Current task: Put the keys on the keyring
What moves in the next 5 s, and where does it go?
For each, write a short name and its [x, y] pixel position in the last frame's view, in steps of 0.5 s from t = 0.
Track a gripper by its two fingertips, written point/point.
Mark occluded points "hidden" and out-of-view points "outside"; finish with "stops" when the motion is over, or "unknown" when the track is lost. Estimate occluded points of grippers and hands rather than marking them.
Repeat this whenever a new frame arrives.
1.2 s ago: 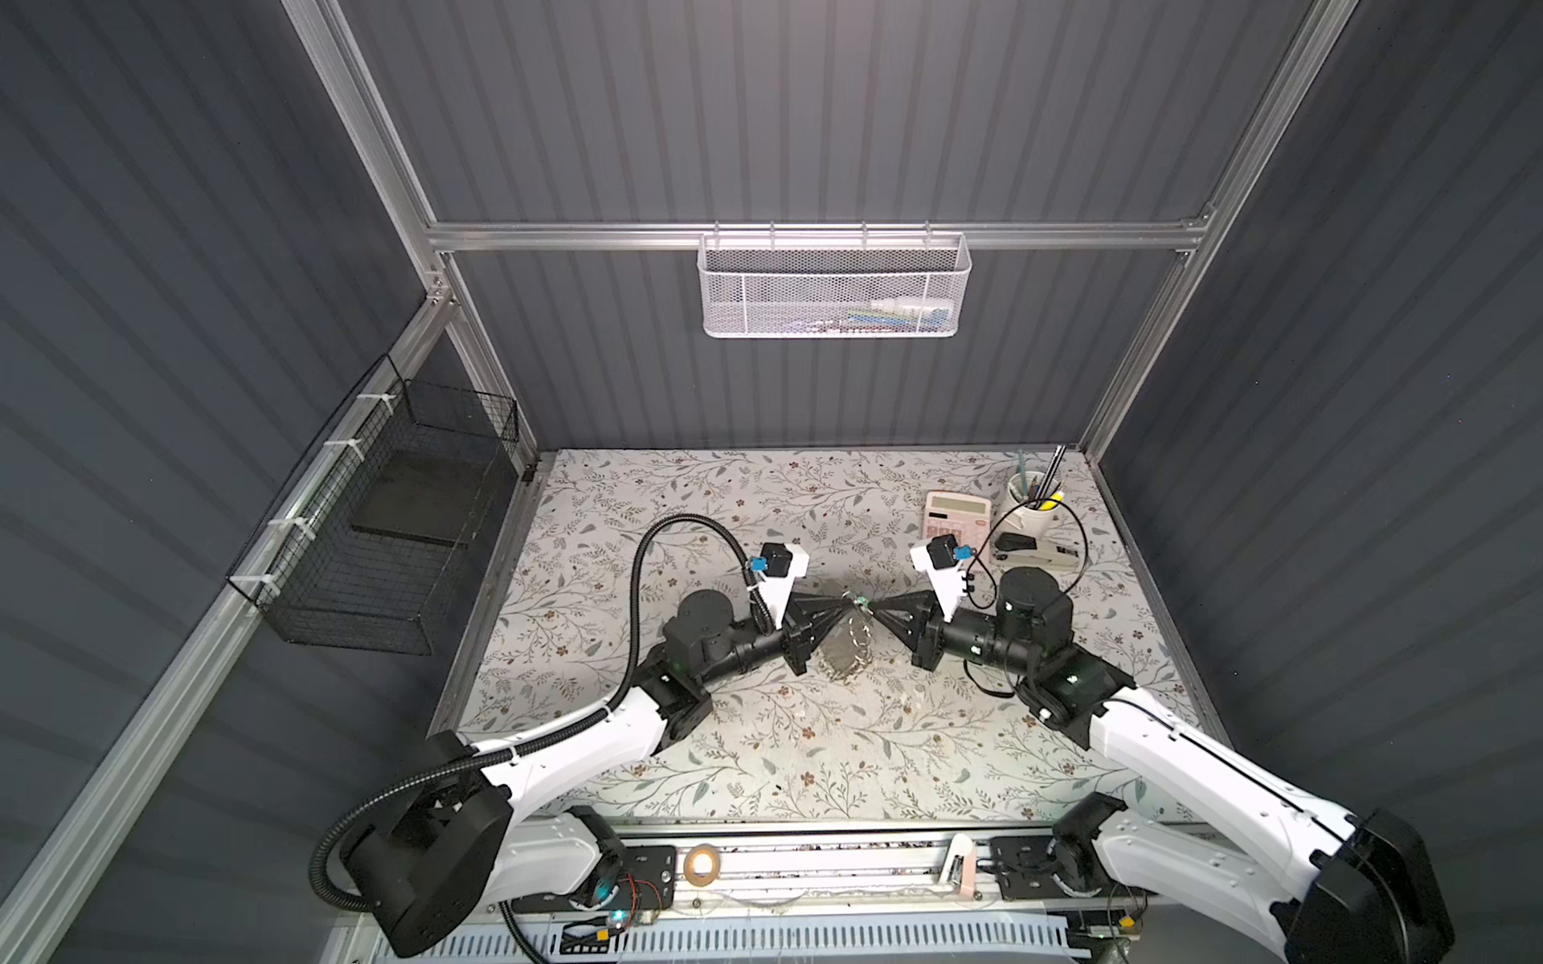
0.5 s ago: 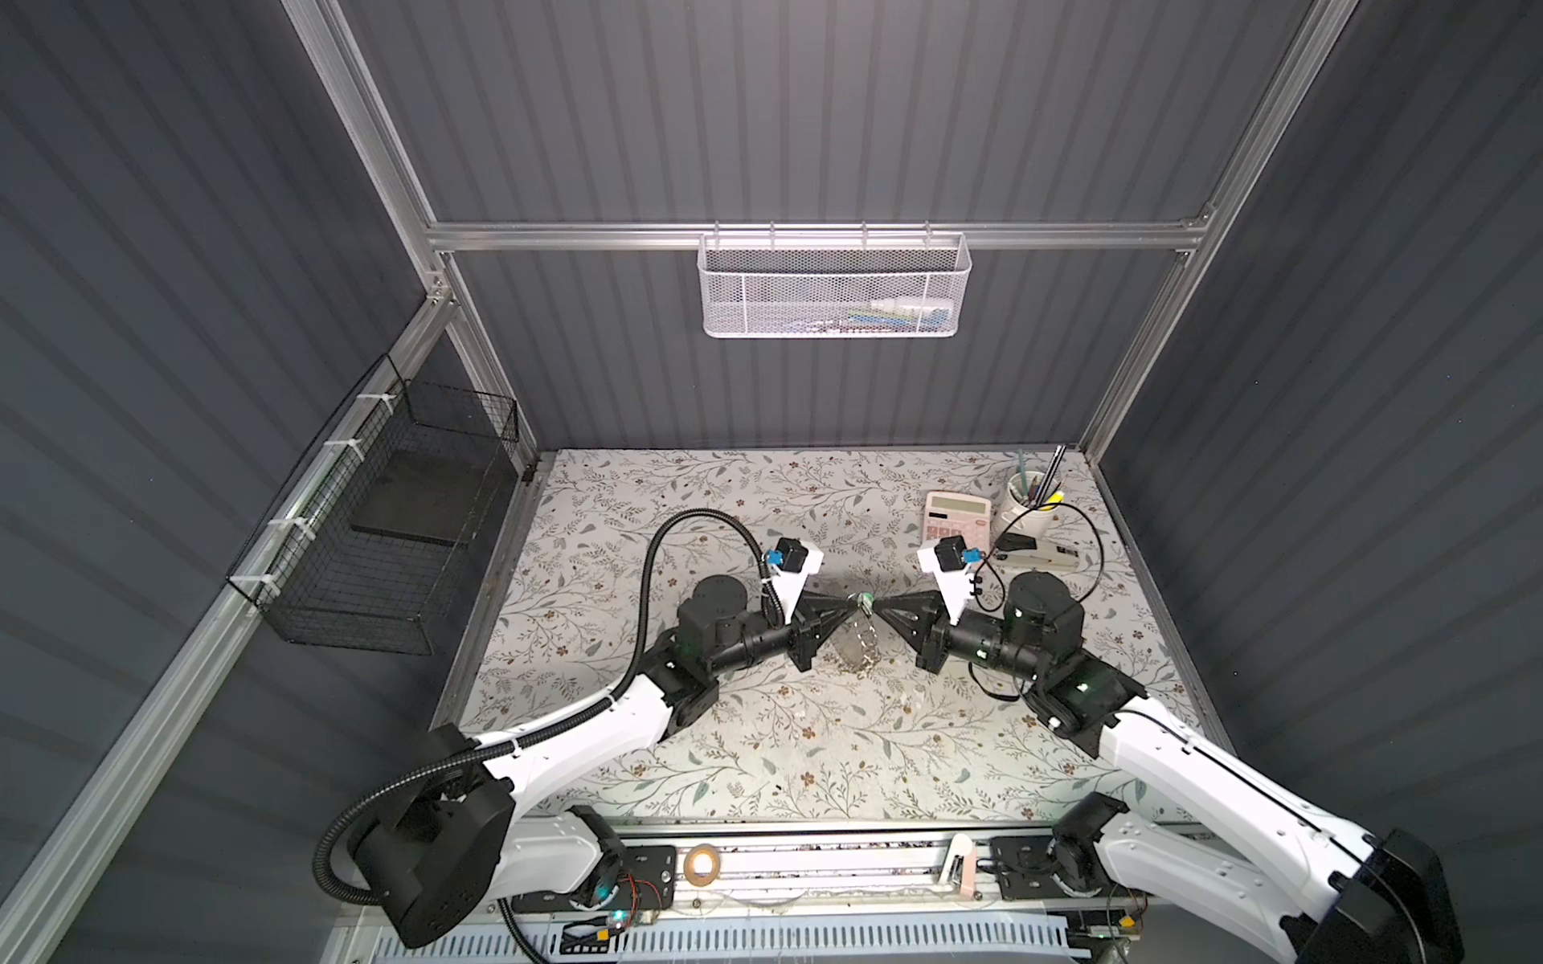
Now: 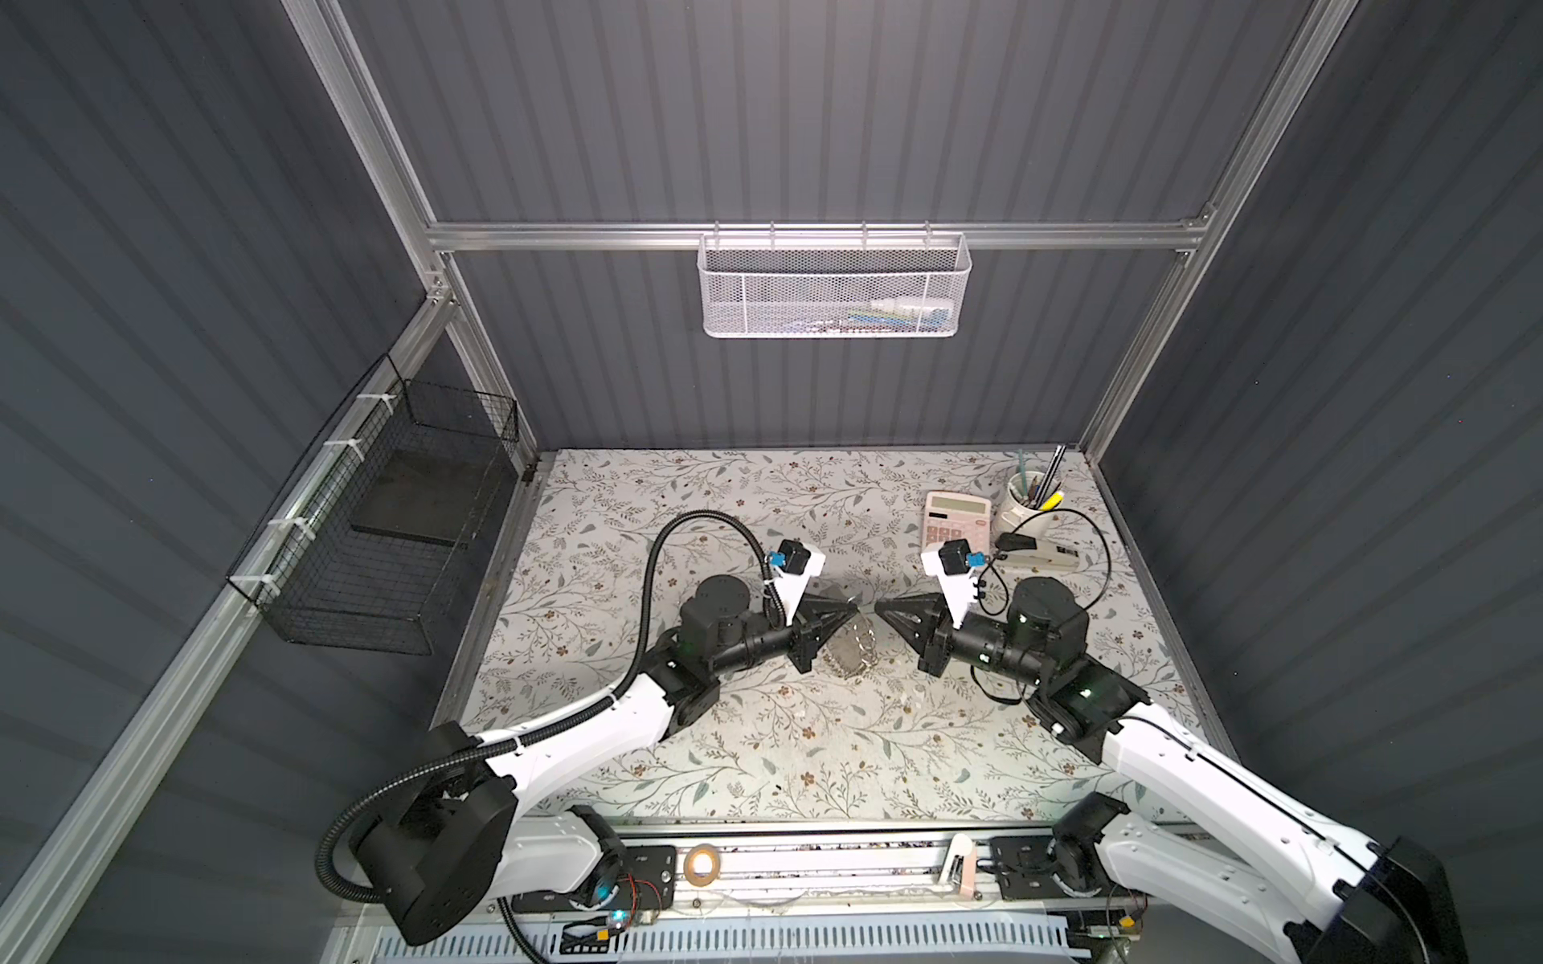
large metal keyring plate: [849, 641] [857, 638] [841, 634] [849, 627] [875, 639] [861, 634] [861, 637] [858, 639] [846, 626] [840, 611] [835, 602]
robot's left gripper: [856, 609]/[856, 609] [854, 607]/[855, 608] [857, 597]/[857, 597] [864, 597]/[864, 597] [867, 602]/[867, 602] [864, 602]/[865, 602] [862, 604]/[862, 604] [857, 605]/[857, 605] [843, 598]/[843, 598] [826, 578]/[826, 578] [815, 578]/[815, 579]
robot's right gripper: [877, 606]/[877, 605] [870, 612]/[882, 601] [856, 623]/[873, 601] [858, 620]/[873, 602] [865, 611]/[869, 607] [868, 610]/[869, 608] [872, 610]/[874, 608] [889, 593]/[901, 585] [896, 590]/[926, 579] stops

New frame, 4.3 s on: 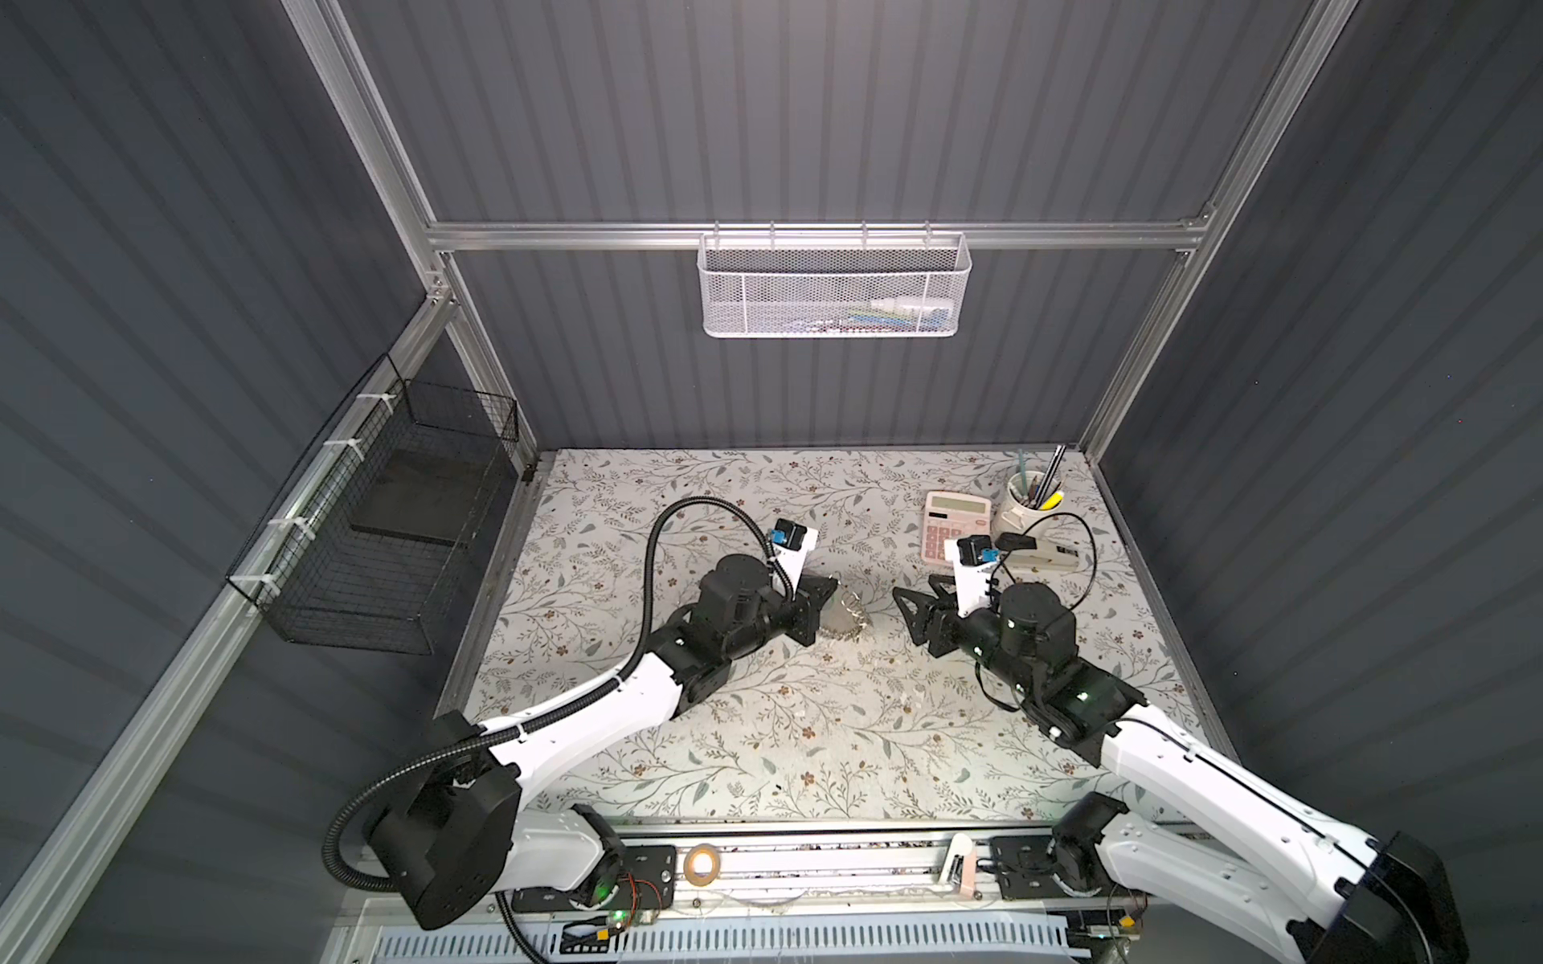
large metal keyring plate: [841, 615] [837, 606] [833, 597] [822, 589] stops
robot's left gripper: [834, 583]/[834, 583] [817, 573]/[817, 573] [828, 576]/[829, 576] [842, 589]/[842, 589] [829, 605]/[834, 607] [794, 575]/[820, 583] [657, 562]/[721, 556] [574, 593]/[633, 574] stops
robot's right gripper: [896, 590]/[930, 578] [894, 591]/[931, 578] [892, 592]/[932, 578] [892, 592]/[932, 578] [892, 592]/[932, 578] [893, 593]/[944, 574] [952, 566]/[1016, 565] [1031, 567]/[1095, 587] [1024, 573]/[1086, 588] [1022, 567]/[1082, 580] [1016, 563]/[1077, 575]

